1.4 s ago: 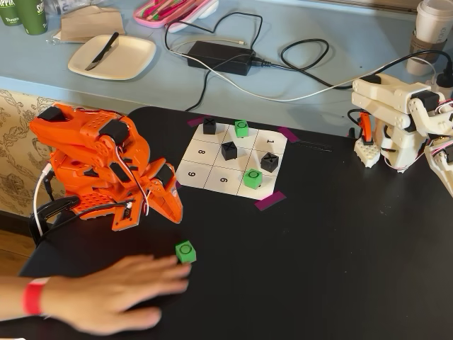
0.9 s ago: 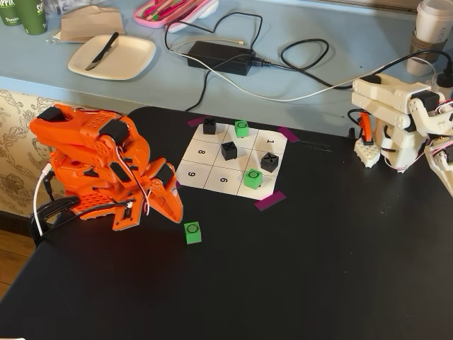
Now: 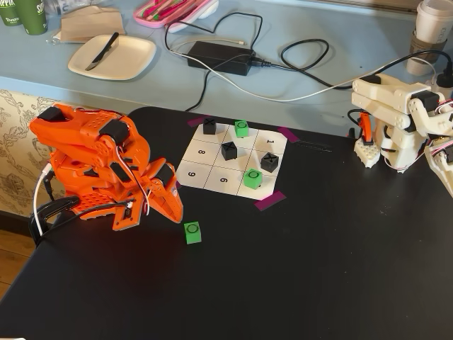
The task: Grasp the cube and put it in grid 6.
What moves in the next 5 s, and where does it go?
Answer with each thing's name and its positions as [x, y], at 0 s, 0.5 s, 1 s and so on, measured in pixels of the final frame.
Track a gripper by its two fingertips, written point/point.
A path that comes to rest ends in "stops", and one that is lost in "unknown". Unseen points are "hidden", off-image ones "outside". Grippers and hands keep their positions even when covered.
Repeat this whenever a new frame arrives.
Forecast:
orange robot gripper: [178, 223]/[181, 219] [176, 217]/[180, 214] [188, 184]/[193, 180] [187, 189]/[197, 182] [187, 195]/[202, 184] [183, 204]/[200, 193] [183, 211]/[202, 200] [184, 218]/[204, 207] [185, 225]/[206, 215] [184, 233]/[205, 223] [182, 233]/[201, 222]

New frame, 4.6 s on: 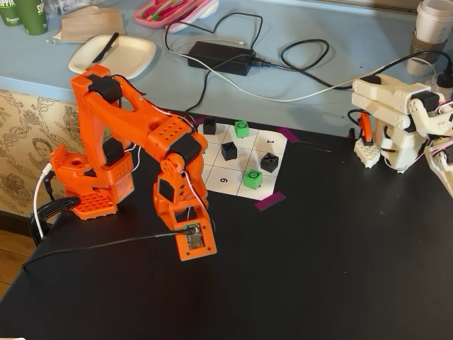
green cube with O mark: [193, 233] hidden [192, 231] [186, 225] hidden [225, 154] [227, 146] [220, 153] [212, 164] [217, 169] [221, 169]
orange robot gripper: [184, 234]/[205, 225] [181, 232]/[200, 222] [184, 234]/[201, 223] [179, 229]/[193, 221] [191, 215]/[205, 208] [213, 169]/[227, 160] [220, 151]/[233, 141] [214, 159]/[226, 148] [206, 170]/[218, 159] [211, 176]/[223, 164] [215, 176]/[227, 163]

